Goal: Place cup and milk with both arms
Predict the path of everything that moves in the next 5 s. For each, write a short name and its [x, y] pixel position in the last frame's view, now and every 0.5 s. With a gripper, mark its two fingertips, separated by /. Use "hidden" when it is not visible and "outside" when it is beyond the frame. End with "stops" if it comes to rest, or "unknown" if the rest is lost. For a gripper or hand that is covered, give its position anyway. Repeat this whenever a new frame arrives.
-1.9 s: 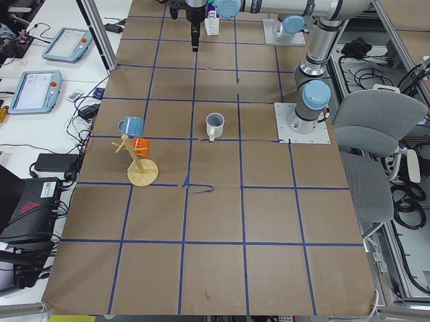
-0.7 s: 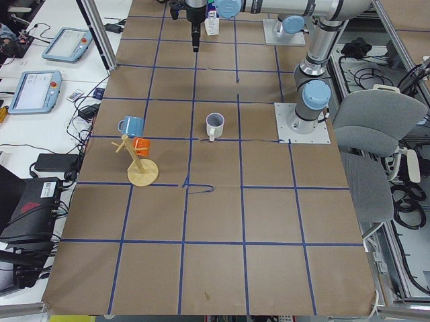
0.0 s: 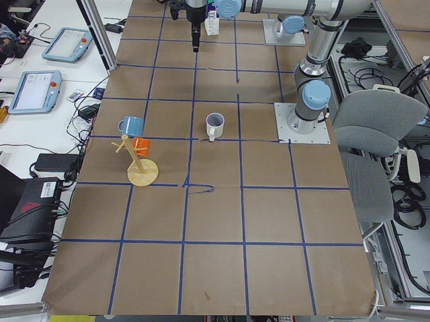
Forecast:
white mug: [215, 126] [215, 126] [215, 126] [215, 126] [215, 126] [215, 126] [215, 126] [215, 126] [213, 125] [205, 123] [197, 121]
robot's left gripper: [196, 52]/[196, 38] [196, 52]/[197, 39] [197, 53]/[197, 39] [197, 53]/[197, 40] [200, 55]/[198, 42] [205, 78]/[201, 64] [214, 115]/[206, 102] [222, 130]/[212, 119] [223, 131]/[217, 124] [217, 128]/[216, 127] [203, 120]/[202, 119]
robot's right gripper: outside outside outside outside outside outside [214, 4]/outside [214, 6]/outside stops

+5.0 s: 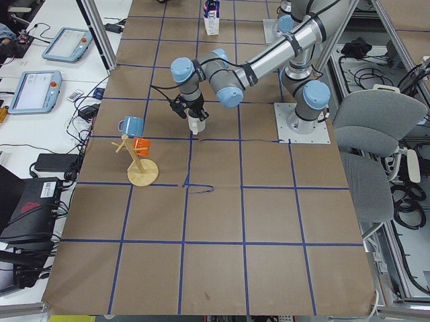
white mug: [197, 121] [187, 97] [177, 81] [167, 66] [164, 59] [166, 59] stops
blue and white milk carton: [212, 18] [212, 18] [209, 16] [206, 13] [203, 11] [200, 11] [197, 10] [189, 15] [180, 22] [173, 30] [170, 37]
robot's left gripper: [203, 120]/[202, 119] [193, 96]/[192, 96] [186, 75]/[185, 74] [173, 61]/[172, 61] [172, 55]/[171, 55] [175, 55]/[175, 54] [175, 56]/[173, 55] [170, 54]/[163, 50] [173, 46]/[160, 35] [184, 51]/[177, 37] [188, 60]/[186, 46]
robot's right gripper: [213, 8]/[213, 0] [213, 8]/[213, 1] [213, 7]/[212, 3] [209, 4]/outside outside outside outside outside [182, 6]/[182, 2] [173, 18]/[174, 14] [171, 28]/[173, 24]

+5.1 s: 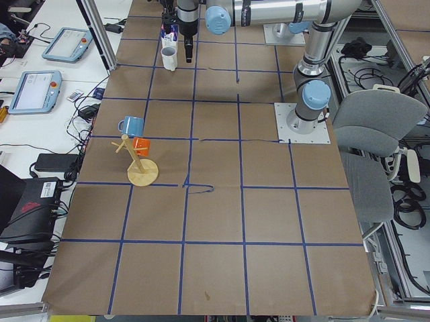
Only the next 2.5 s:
robot's right gripper: [171, 29]/[173, 25] [170, 30]/[172, 26] [170, 32]/[172, 29] [169, 34]/[172, 27] [172, 22]/[175, 13] [191, 1]/outside

